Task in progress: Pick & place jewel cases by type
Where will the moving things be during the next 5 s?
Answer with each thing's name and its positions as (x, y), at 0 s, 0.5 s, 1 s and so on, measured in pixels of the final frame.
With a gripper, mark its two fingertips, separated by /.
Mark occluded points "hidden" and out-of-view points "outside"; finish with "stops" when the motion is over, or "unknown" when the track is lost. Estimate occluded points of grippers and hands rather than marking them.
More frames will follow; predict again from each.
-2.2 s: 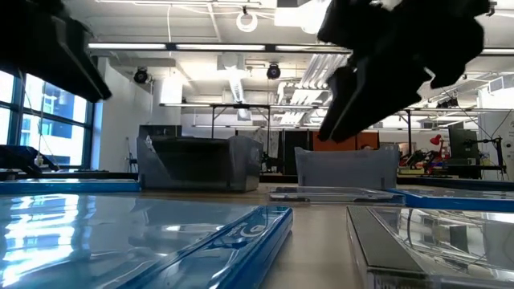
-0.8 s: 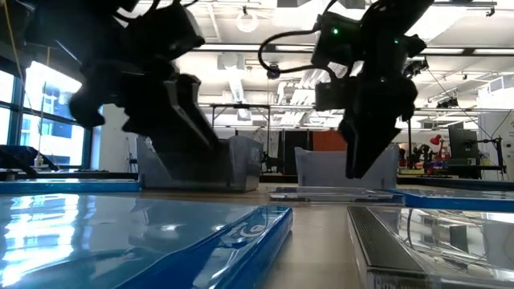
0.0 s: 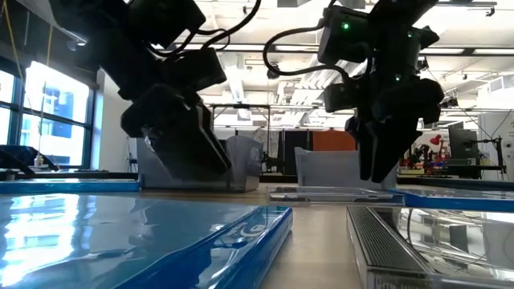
clear jewel case with black tray: (336, 195) (333, 195) (326, 194) (324, 194) (319, 194) (317, 194) (317, 194) (316, 194) (309, 194) (305, 194) (311, 194)
gray plastic bin: (199, 164) (199, 164) (199, 164) (199, 164) (200, 164) (226, 165) (233, 165) stops
robot's left gripper: (228, 168)/(224, 172) (234, 167)/(231, 171) (230, 127)/(226, 130) (186, 148)/(185, 153) (172, 178)/(173, 179) (208, 172)/(209, 172) (221, 171)/(222, 171) (213, 174)/(213, 173) (227, 171)/(217, 179) (253, 173)/(235, 190) (264, 180)/(246, 198)
robot's right gripper: (375, 181)/(365, 179) (387, 197)/(375, 194) (384, 197)/(372, 195) (380, 196)/(368, 193) (376, 194)/(365, 193) (376, 194)/(366, 193) (376, 194)/(365, 193) (375, 194)/(364, 192) (369, 189)/(357, 188) (378, 195)/(368, 193) (371, 206)/(361, 203)

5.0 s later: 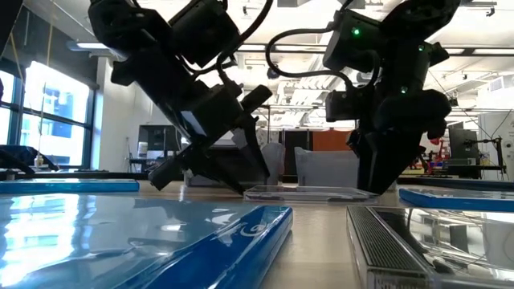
clear jewel case with black tray: (311, 194) (315, 194) (323, 186) (324, 170) (333, 152) (342, 141) (344, 137) (341, 135) (340, 134) (347, 132) (352, 133)
robot's left gripper: (264, 180)/(246, 198) (274, 170)/(255, 190) (287, 143)/(267, 167) (302, 116)/(282, 139) (318, 81)/(300, 104) (331, 85)/(317, 104) (335, 80)/(322, 100) (340, 82)/(326, 102) (345, 72)/(334, 93) (350, 66)/(339, 86) (351, 65)/(341, 85)
robot's right gripper: (371, 206)/(361, 203) (372, 207)/(360, 203) (373, 208)/(361, 204) (377, 209)/(362, 204) (380, 209)/(364, 205) (382, 210)/(364, 205) (373, 208)/(355, 203) (358, 192)/(343, 186) (341, 177)/(326, 176) (343, 176)/(327, 175) (345, 156)/(328, 155)

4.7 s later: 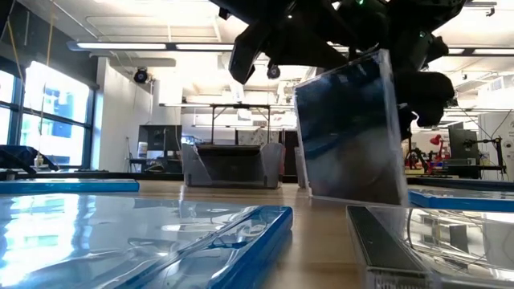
clear jewel case with black tray: (349, 132) (353, 133) (341, 140) (329, 166) (317, 192) (315, 197) (315, 197) (315, 197) (315, 197) (320, 197) (325, 197)
robot's left gripper: (350, 67)/(339, 86) (353, 64)/(343, 84) (354, 60)/(342, 83) (344, 70)/(334, 89) (263, 136)/(241, 149) (211, 142)/(200, 155) (216, 164)/(210, 163) (228, 169)/(221, 169) (257, 154)/(253, 140) (271, 192)/(277, 178) (272, 200)/(278, 185)
robot's right gripper: (342, 169)/(326, 168) (347, 154)/(330, 155) (341, 148)/(322, 148) (337, 147)/(320, 147) (334, 144)/(318, 145) (354, 105)/(331, 98) (377, 148)/(348, 130) (406, 173)/(370, 153) (413, 187)/(374, 164) (415, 196)/(374, 168) (406, 208)/(369, 177)

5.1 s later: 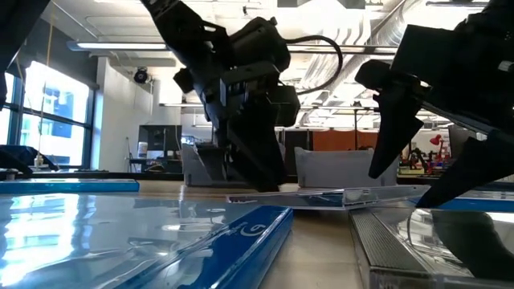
clear jewel case with black tray: (326, 197) (329, 179) (324, 155) (327, 133) (307, 129) (271, 117) (236, 94) (211, 81) (228, 115) (238, 147) (237, 158)
robot's left gripper: (274, 203)/(279, 187) (278, 202)/(283, 184) (277, 202)/(282, 182) (275, 173)/(274, 151) (233, 107)/(229, 99) (201, 36)/(204, 35) (183, 9)/(187, 7) (185, 10)/(188, 6) (185, 10)/(187, 6) (185, 10)/(187, 6) (181, 5)/(185, 0)
robot's right gripper: (406, 208)/(369, 176) (386, 191)/(357, 160) (368, 161)/(365, 157) (384, 149)/(382, 147) (343, 132)/(342, 130) (301, 118)/(301, 115) (251, 104)/(251, 102) (236, 85)/(236, 84) (247, 118)/(247, 117) (250, 128)/(250, 120) (249, 77)/(249, 67)

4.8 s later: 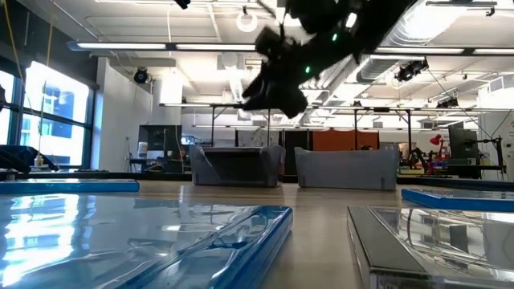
clear jewel case with black tray: (446, 245) (446, 245) (446, 245) (427, 237) (396, 225) (354, 214) (309, 204) (274, 196) stops
blue Blu-ray case: (137, 242) (137, 242) (137, 242) (128, 242) (115, 240) (107, 238) (100, 235) (95, 233) stops
robot's left gripper: (185, 10)/(188, 6) (177, 2)/outside (198, 55)/(200, 46) (212, 40)/(215, 26) (212, 40)/(215, 27) (205, 47)/(208, 35) (186, 93)/(185, 87) (207, 142)/(196, 135) (212, 175)/(194, 182) (210, 178)/(192, 190) (218, 192)/(199, 200)
robot's right gripper: (243, 105)/(244, 94) (285, 54)/(270, 59) (411, 53)/(351, 74) outside/(427, 195) (370, 213)/(332, 203) (256, 181)/(249, 172) (274, 161)/(269, 154) (320, 176)/(313, 171) (323, 181)/(314, 176) (350, 185)/(343, 181) (360, 191)/(356, 189)

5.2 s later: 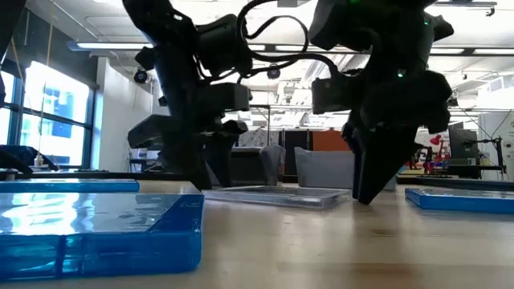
clear jewel case with black tray: (277, 197) (278, 197) (278, 197) (278, 197) (277, 197) (276, 197) (276, 197) (280, 197) (283, 196) (286, 196) (289, 196)
robot's left gripper: (226, 188)/(207, 195) (209, 169)/(193, 168) (242, 164)/(230, 171) (232, 176)/(217, 184) (236, 159)/(229, 169) (191, 105)/(182, 106) (206, 146)/(190, 158) (245, 178)/(235, 199) (258, 174)/(245, 196) (267, 179)/(250, 200) (268, 176)/(251, 197)
robot's right gripper: (363, 201)/(358, 198) (380, 182)/(369, 174) (330, 179)/(320, 174) (332, 192)/(320, 186) (325, 187)/(312, 179) (328, 188)/(316, 180) (323, 188)/(311, 181) (325, 190)/(314, 184) (325, 190)/(315, 187) (322, 189)/(310, 185) (327, 204)/(306, 198)

